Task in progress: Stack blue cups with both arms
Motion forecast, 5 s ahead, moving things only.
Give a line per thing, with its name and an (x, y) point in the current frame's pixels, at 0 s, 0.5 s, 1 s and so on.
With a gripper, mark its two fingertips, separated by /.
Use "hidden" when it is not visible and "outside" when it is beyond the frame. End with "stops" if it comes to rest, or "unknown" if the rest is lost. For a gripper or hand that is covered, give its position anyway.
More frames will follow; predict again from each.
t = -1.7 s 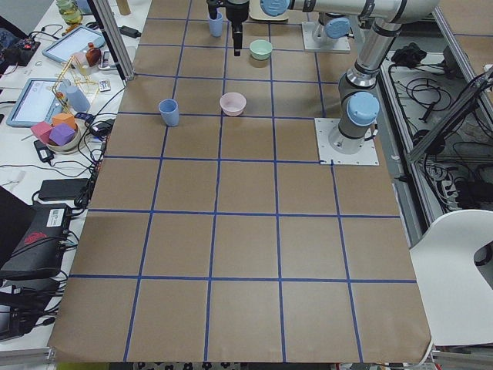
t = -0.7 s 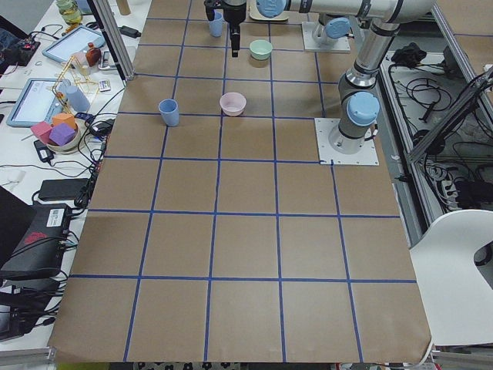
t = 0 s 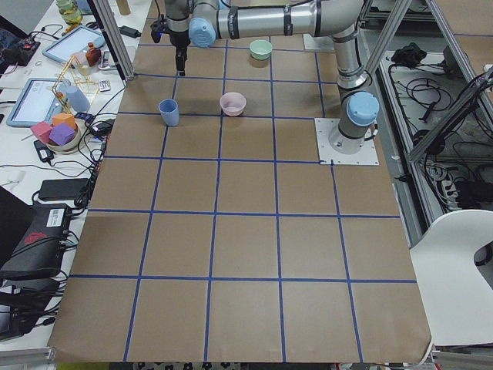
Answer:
blue cup: (169, 113) (169, 113) (172, 109) (182, 96) (192, 82) (203, 73) (215, 72) (221, 71) stops
robot's left gripper: (184, 76)/(186, 61) (171, 100)/(174, 87) (172, 106)/(173, 100) (172, 90)/(172, 90) (184, 66)/(184, 65) (205, 67)/(205, 66) (216, 64)/(216, 63) (221, 63)/(221, 62) (221, 66)/(220, 60) (216, 53)/(212, 39) (219, 33)/(219, 17)

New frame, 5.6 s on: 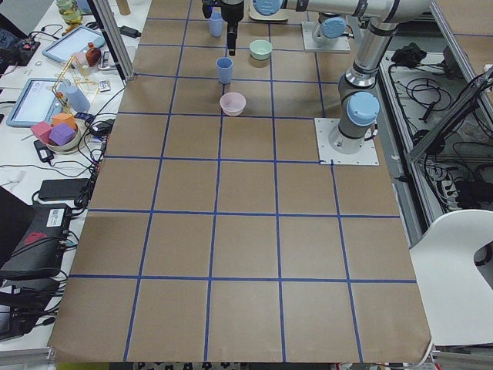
blue cup: (216, 24) (216, 24) (216, 24) (216, 24) (215, 22) (214, 20) (217, 28) (220, 37) (223, 46) (223, 50) (224, 55)
robot's right gripper: outside (213, 2)/outside (216, 17)/(218, 7) (218, 18)/(220, 11) (220, 18)/(220, 17) (217, 13)/(217, 13) (218, 23)/(218, 22) (226, 33)/(226, 33) (228, 41)/(228, 40) (228, 44)/(228, 43) (228, 48)/(228, 48)

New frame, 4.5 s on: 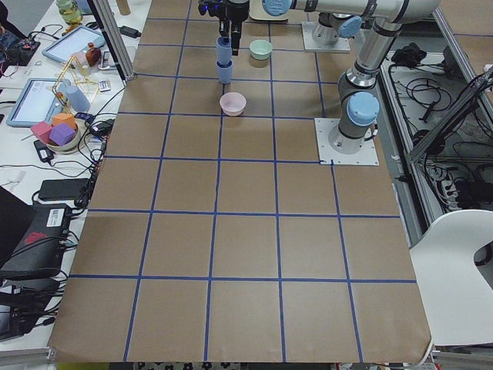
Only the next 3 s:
blue cup: (223, 50) (224, 55) (224, 59) stops
robot's right gripper: (228, 44)/(228, 43) (228, 48)/(228, 48) (223, 46)/(224, 44) (210, 22)/(215, 13) outside outside outside

